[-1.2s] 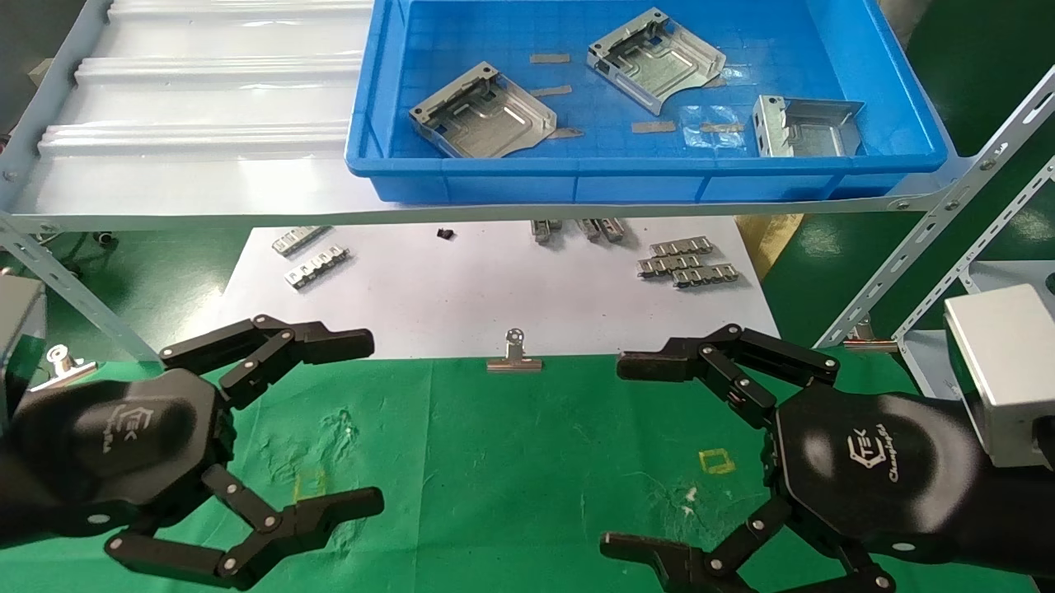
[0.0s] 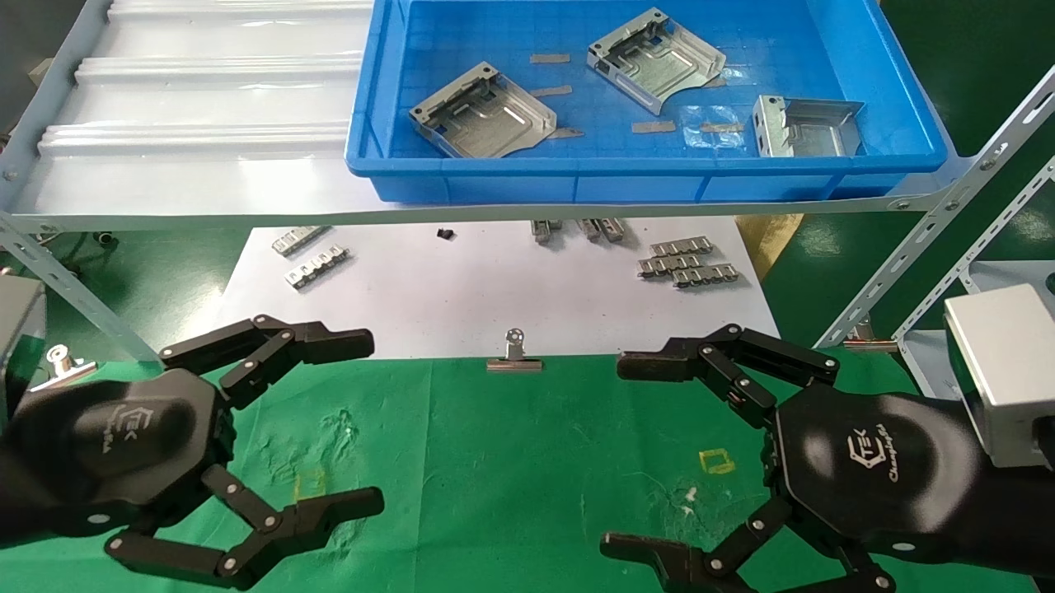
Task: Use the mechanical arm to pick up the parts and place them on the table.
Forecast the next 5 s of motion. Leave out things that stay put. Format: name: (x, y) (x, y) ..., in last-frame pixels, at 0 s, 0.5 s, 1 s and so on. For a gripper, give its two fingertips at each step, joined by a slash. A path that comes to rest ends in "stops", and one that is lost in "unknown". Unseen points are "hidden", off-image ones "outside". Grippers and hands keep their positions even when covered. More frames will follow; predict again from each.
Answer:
robot's left gripper: (352, 424)/(341, 305) (352, 424)/(341, 305) (354, 421)/(343, 307) (365, 403)/(355, 317) (373, 373)/(369, 338) (374, 359)/(373, 351) (374, 358)/(373, 352) (374, 358)/(373, 352) (373, 374)/(369, 337) (365, 402)/(355, 317) (356, 419)/(345, 308)
robot's right gripper: (622, 563)/(625, 414) (622, 563)/(625, 414) (622, 563)/(625, 414) (622, 563)/(625, 414) (622, 563)/(625, 413) (570, 318)/(598, 215) (566, 93)/(616, 47) (609, 96)/(661, 61) (604, 111)/(644, 81) (607, 119)/(627, 105) (612, 94)/(617, 90)

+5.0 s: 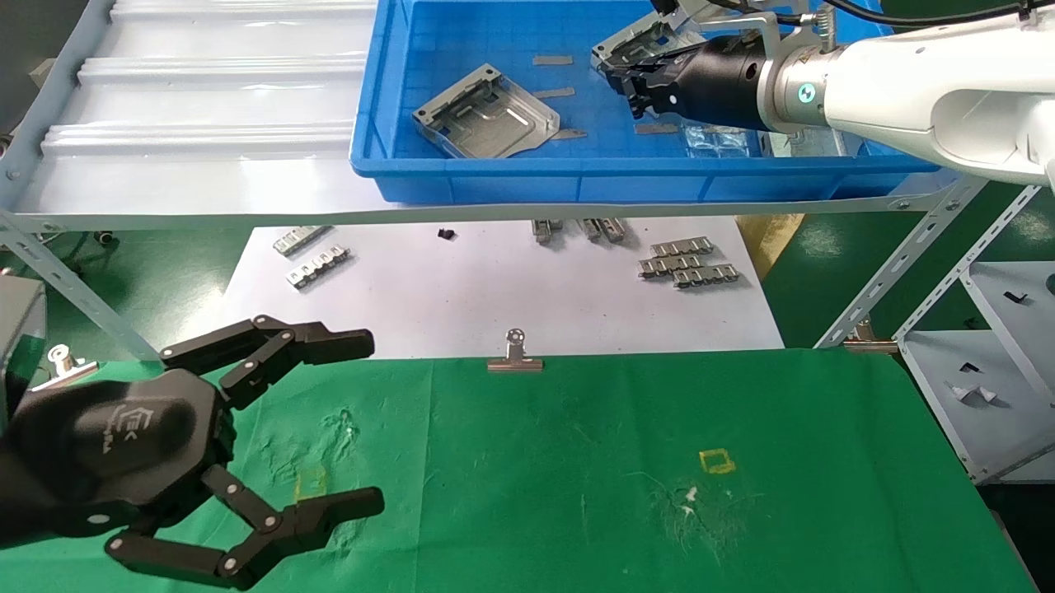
silver metal housing: (659, 59) (653, 85) (646, 110) (654, 230) (684, 376) (713, 436) (716, 443) stops
robot's right gripper: (612, 94)/(617, 90) (606, 29)/(609, 26) (616, 152)/(617, 148) (652, 307)/(652, 302) (680, 463)/(679, 459) (713, 493)/(712, 489) (726, 506)/(725, 501) (690, 470)/(687, 450) (670, 462)/(665, 411) (637, 479)/(635, 403) (605, 481)/(610, 393)

